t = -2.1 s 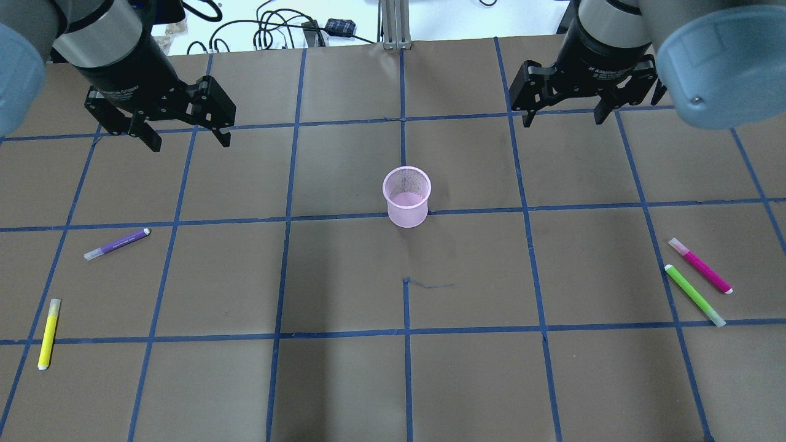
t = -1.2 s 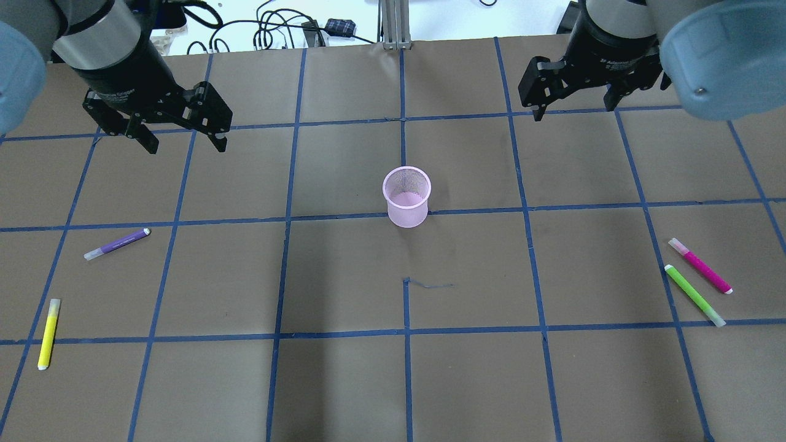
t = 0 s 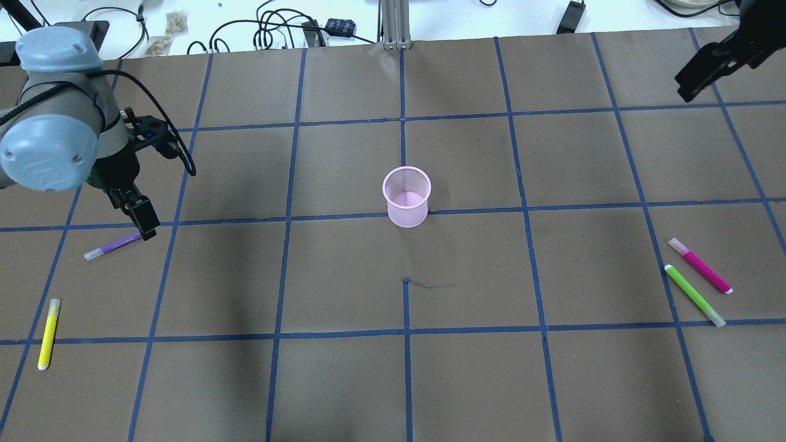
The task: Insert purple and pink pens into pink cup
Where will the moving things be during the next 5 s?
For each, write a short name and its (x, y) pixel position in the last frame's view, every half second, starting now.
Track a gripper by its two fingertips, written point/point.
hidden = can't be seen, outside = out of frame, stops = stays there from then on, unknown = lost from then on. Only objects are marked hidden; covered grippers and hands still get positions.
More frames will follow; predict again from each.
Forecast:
purple pen: (117, 244) (117, 244) (117, 244) (117, 244) (117, 244) (117, 244) (116, 244) (116, 239) (122, 228) (128, 216) (146, 208)
pink pen: (700, 266) (700, 266) (700, 266) (700, 266) (700, 266) (700, 266) (700, 266) (698, 258) (691, 210) (683, 161) (596, 160)
robot's left gripper: (119, 216)/(144, 244) (114, 216)/(129, 246) (134, 213)/(144, 244) (127, 215)/(136, 246) (130, 218)/(138, 245) (134, 221)/(141, 244) (136, 226)/(140, 240) (135, 227)/(137, 232) (138, 216)/(140, 222) (148, 203)/(150, 209) (169, 187)/(172, 193)
robot's right gripper: (723, 101)/(783, 67) outside outside (753, 271)/(778, 238) (734, 286)/(755, 256) (724, 288)/(741, 264) (723, 284)/(734, 268) (728, 279)/(732, 272) (764, 240)/(769, 232) (729, 172)/(732, 163) (632, 146)/(632, 136)

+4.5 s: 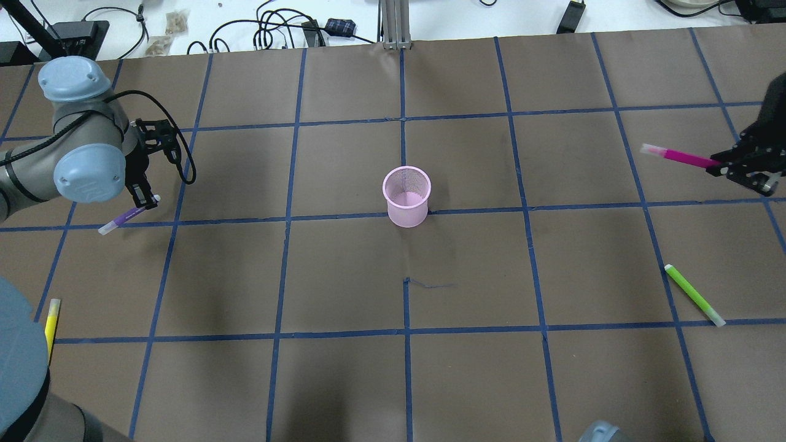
purple pen: (129, 215) (148, 208) (166, 201) (181, 195) (184, 194) (217, 188) (270, 177) (323, 166) (349, 158) (371, 150) (392, 141)
pink pen: (683, 157) (588, 160) (494, 163) (423, 167) (425, 179) (423, 187) (417, 191) (411, 195) stops
robot's left gripper: (149, 202)/(151, 208) (171, 186)/(174, 191) (187, 175)/(191, 181) (196, 174)/(200, 180) (198, 173)/(202, 179) (207, 164)/(212, 170) (231, 149)/(236, 153) (319, 134)/(326, 137) (364, 117)/(372, 117) (370, 90)/(378, 88) (384, 106)/(392, 105)
robot's right gripper: (720, 168)/(723, 159) (625, 147)/(625, 136) (510, 152)/(510, 142) (444, 173)/(445, 164) (447, 185)/(449, 176) (444, 191)/(450, 168) (485, 144)/(505, 96) (546, 111)/(597, 77) (531, 96)/(593, 79) (515, 95)/(576, 82) (515, 96)/(576, 82)

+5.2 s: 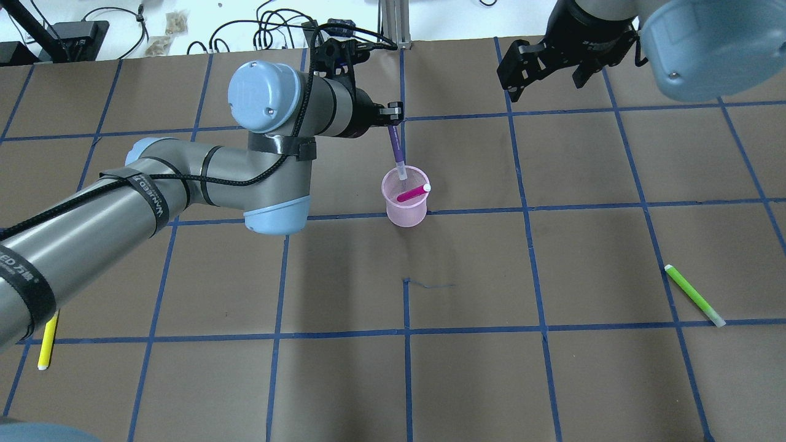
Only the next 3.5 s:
purple pen: (397, 146) (398, 162) (403, 188) stops
robot's left gripper: (388, 120)/(395, 119) (388, 136)/(396, 135) (385, 145)/(399, 143) (364, 131)/(406, 125) (337, 123)/(381, 113) (265, 145)/(316, 135) (179, 149)/(240, 144) (155, 151)/(219, 148)

